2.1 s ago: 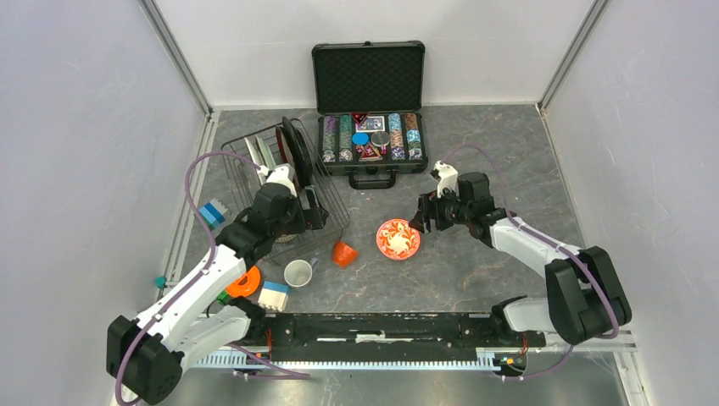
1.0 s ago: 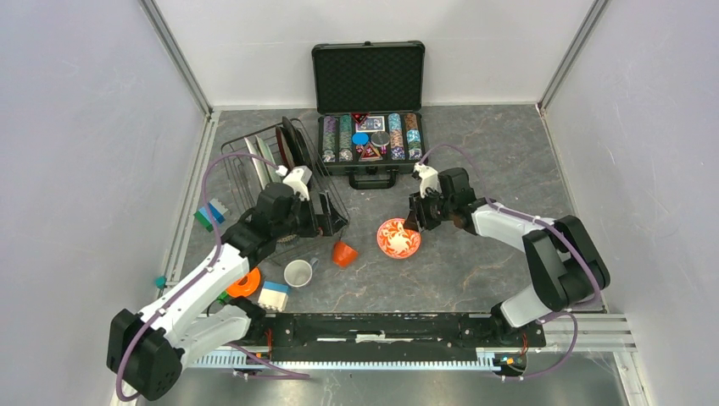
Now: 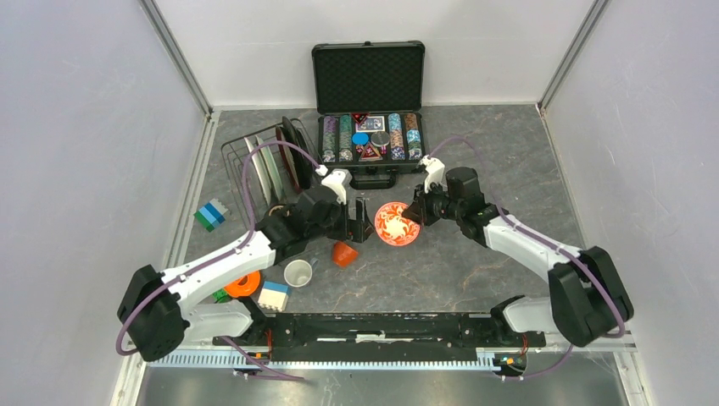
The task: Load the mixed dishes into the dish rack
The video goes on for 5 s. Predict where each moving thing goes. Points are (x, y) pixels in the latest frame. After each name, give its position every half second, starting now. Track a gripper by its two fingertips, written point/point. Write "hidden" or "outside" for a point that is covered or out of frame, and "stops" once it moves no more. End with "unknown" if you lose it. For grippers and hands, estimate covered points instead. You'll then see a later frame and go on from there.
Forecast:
orange and white patterned bowl: (397, 223) (394, 221) (391, 221) (383, 220) (382, 216) (386, 214) stops
robot's left gripper: (347, 224)/(374, 229) (354, 222)/(381, 226) (355, 224)/(381, 228) (332, 208)/(360, 214) (339, 211)/(351, 224) (360, 209)/(358, 225) (378, 219)/(373, 234) (378, 215)/(374, 229) (372, 211)/(372, 224) (374, 210)/(374, 219) (374, 211)/(374, 218)
robot's right gripper: (403, 213)/(405, 212) (404, 211)/(405, 210) (398, 214)/(399, 213) (386, 206)/(387, 205) (383, 202)/(383, 201) stops

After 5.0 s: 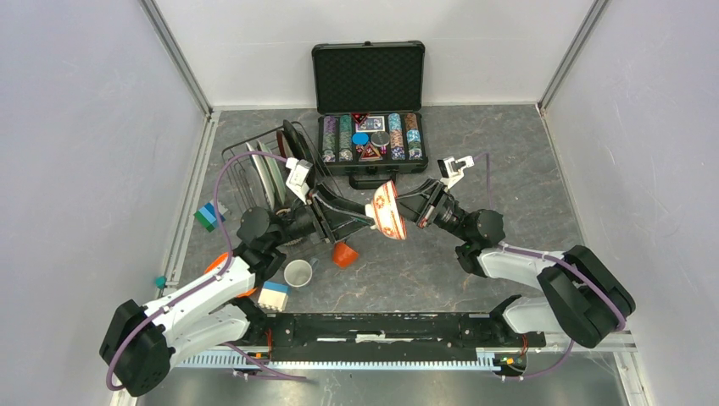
orange and white patterned bowl: (386, 211) (386, 212) (382, 211) (372, 205) (324, 191) (323, 206) (324, 220) (323, 219) stops
robot's left gripper: (374, 211)/(374, 218) (374, 212)/(375, 218) (367, 211)/(370, 216) (353, 207)/(360, 211) (307, 197)/(320, 197) (302, 213)/(316, 214) (313, 218)/(326, 221) (315, 219)/(328, 222) (313, 208)/(326, 210) (312, 204)/(325, 205) (302, 196)/(325, 198)
robot's right gripper: (382, 201)/(381, 201) (383, 201)/(379, 199) (384, 199)/(384, 194) (381, 200)/(389, 197) (381, 199)/(393, 195) (386, 195)/(398, 192) (393, 189)/(405, 186) stops

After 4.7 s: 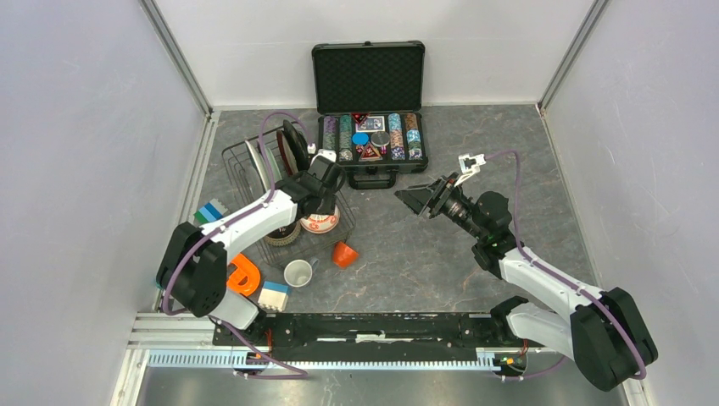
blue-grey mug with white interior: (299, 273) (299, 273) (299, 273) (299, 273) (299, 273) hidden hidden (342, 234) (342, 212) (340, 191) (346, 193)
robot's left gripper: (310, 203)/(326, 205) (300, 194)/(325, 196) (297, 214)/(324, 218) (314, 256)/(337, 265) (308, 270)/(327, 277) (308, 278)/(317, 282) (317, 282)/(318, 282) (336, 256)/(336, 256) (342, 218)/(343, 218) (336, 194)/(337, 194) (339, 193)/(339, 194)
robot's right gripper: (396, 191)/(407, 188) (397, 190)/(407, 186) (395, 191)/(406, 187) (394, 190)/(405, 187) (397, 189)/(407, 187) (398, 190)/(409, 188) (400, 190)/(410, 188) (400, 191)/(410, 188) (405, 194)/(413, 183) (405, 206)/(409, 186) (387, 211)/(392, 190)

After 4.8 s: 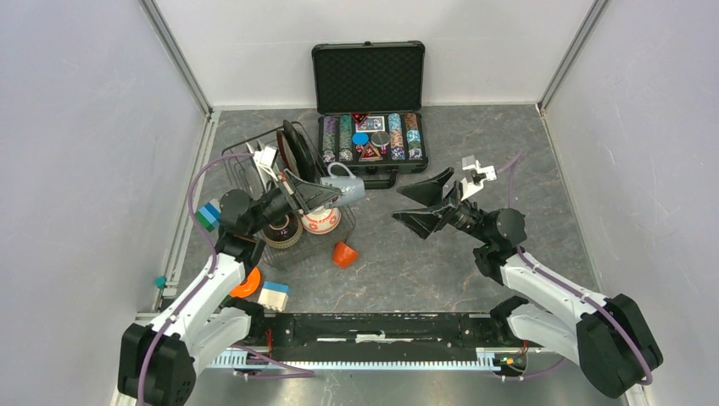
blue-grey mug with white interior: (345, 187) (347, 199) (350, 207) (354, 209) (355, 211) (354, 212) (354, 212) (353, 210) (350, 208) (312, 206) (288, 226)
robot's left gripper: (340, 189)/(340, 189) (339, 203)/(339, 203) (344, 212)/(343, 212) (347, 215)/(347, 215) (348, 216)/(348, 216) (348, 216)/(348, 216) (348, 214)/(348, 214) (345, 211)/(350, 215) (287, 209)/(313, 204) (226, 219)/(257, 204) (215, 220)/(246, 204)
robot's right gripper: (392, 211)/(398, 188) (381, 216)/(384, 196) (372, 218)/(374, 197) (365, 220)/(364, 201) (363, 221)/(361, 202) (363, 217)/(362, 206) (362, 218)/(362, 206) (360, 219)/(362, 209) (356, 212)/(363, 201) (312, 204)/(318, 187) (298, 229)/(298, 211)

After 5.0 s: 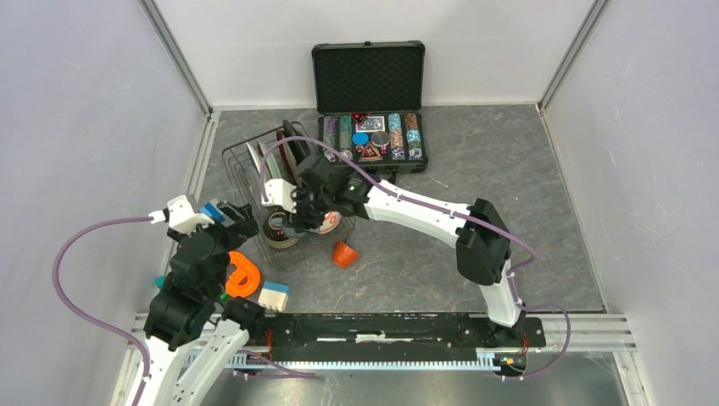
blue-grey mug with white interior: (289, 225) (284, 236) (280, 247) (279, 249) (283, 246) (290, 239) (296, 236) stops
robot's right gripper: (297, 227)/(297, 209) (293, 236)/(291, 218) (290, 248)/(286, 231) (289, 250)/(285, 233) (294, 249)/(289, 232) (299, 242)/(295, 225) (308, 242)/(303, 226) (305, 246)/(298, 221) (301, 248)/(293, 220) (299, 250)/(296, 221) (291, 249)/(292, 222)

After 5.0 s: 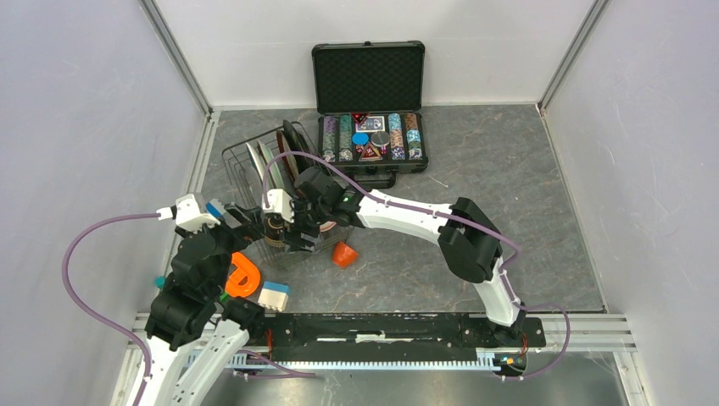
robot's left gripper: (226, 219)/(257, 206) (226, 219)/(258, 206) (228, 219)/(259, 206) (228, 219)/(259, 206) (227, 219)/(258, 206) (228, 219)/(260, 206) (248, 216)/(278, 208) (277, 210)/(305, 208) stops
robot's right gripper: (291, 249)/(291, 222) (294, 245)/(294, 227) (297, 243)/(298, 227) (295, 240)/(296, 224) (298, 242)/(299, 226) (295, 247)/(297, 219) (334, 234)/(345, 210) (361, 253)/(369, 242) (351, 254)/(355, 247) (344, 259)/(348, 252) (345, 251)/(351, 239)

